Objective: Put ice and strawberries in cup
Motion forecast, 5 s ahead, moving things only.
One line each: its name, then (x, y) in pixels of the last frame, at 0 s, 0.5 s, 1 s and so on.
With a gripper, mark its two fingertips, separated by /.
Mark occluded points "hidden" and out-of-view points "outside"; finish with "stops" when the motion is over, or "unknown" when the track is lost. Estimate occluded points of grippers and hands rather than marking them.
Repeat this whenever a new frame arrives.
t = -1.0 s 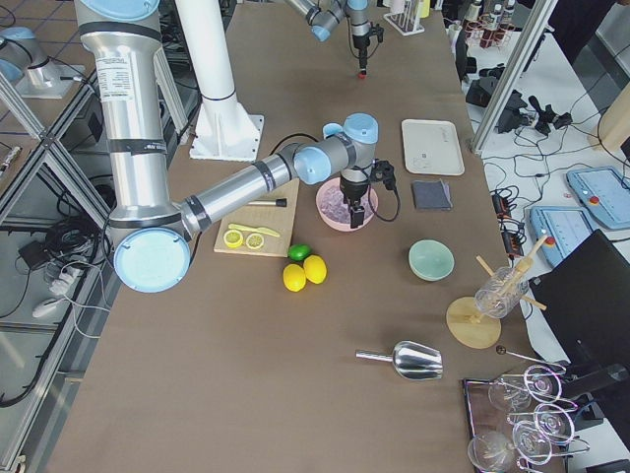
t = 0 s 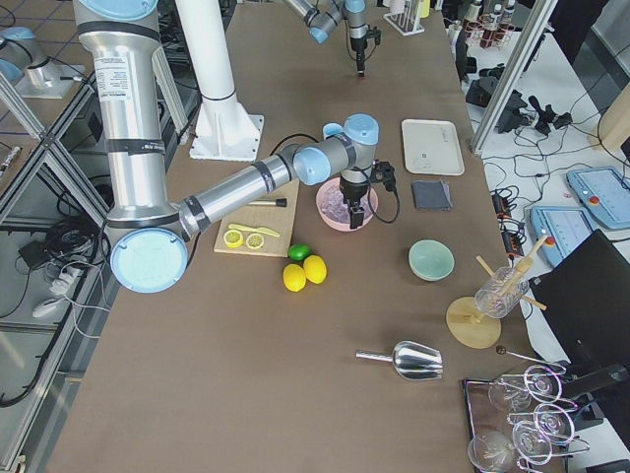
small red strawberry: (361, 76) (361, 76) (358, 74) (347, 87) (334, 102) (327, 113) (329, 118) (331, 123) (332, 126) hidden hidden
robot's left gripper: (361, 69)/(360, 75) (359, 71)/(359, 76) (356, 71)/(356, 74) (347, 71)/(348, 73) (331, 93)/(332, 96) (320, 114)/(321, 117) (320, 118)/(321, 121) (325, 121)/(326, 125) (331, 114)/(332, 123) (343, 91)/(343, 100) (358, 54)/(355, 64)
robot's right gripper: (346, 204)/(353, 228) (346, 204)/(353, 227) (348, 202)/(354, 226) (347, 206)/(353, 231) (346, 216)/(350, 241) (344, 223)/(349, 248) (344, 223)/(349, 249) (343, 225)/(348, 250) (343, 225)/(347, 251) (341, 234)/(347, 261) (340, 259)/(347, 288)

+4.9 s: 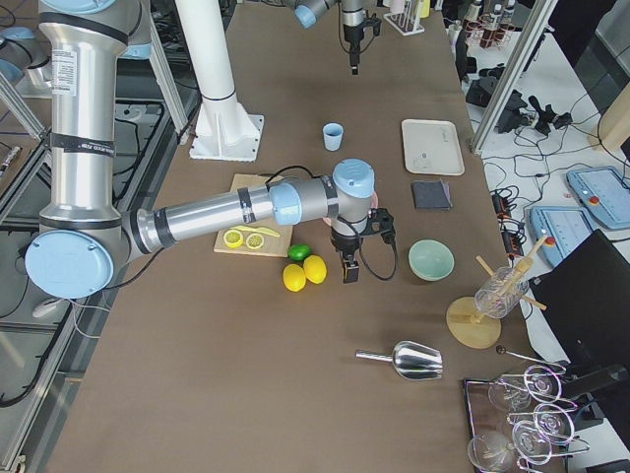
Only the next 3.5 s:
robot's left gripper: (356, 62)/(353, 73) (360, 26)/(355, 35) (349, 0)/(345, 9) outside outside stops
robot's right gripper: (340, 253)/(347, 281) (336, 279)/(345, 310) (329, 302)/(337, 335) (326, 308)/(334, 342) stops

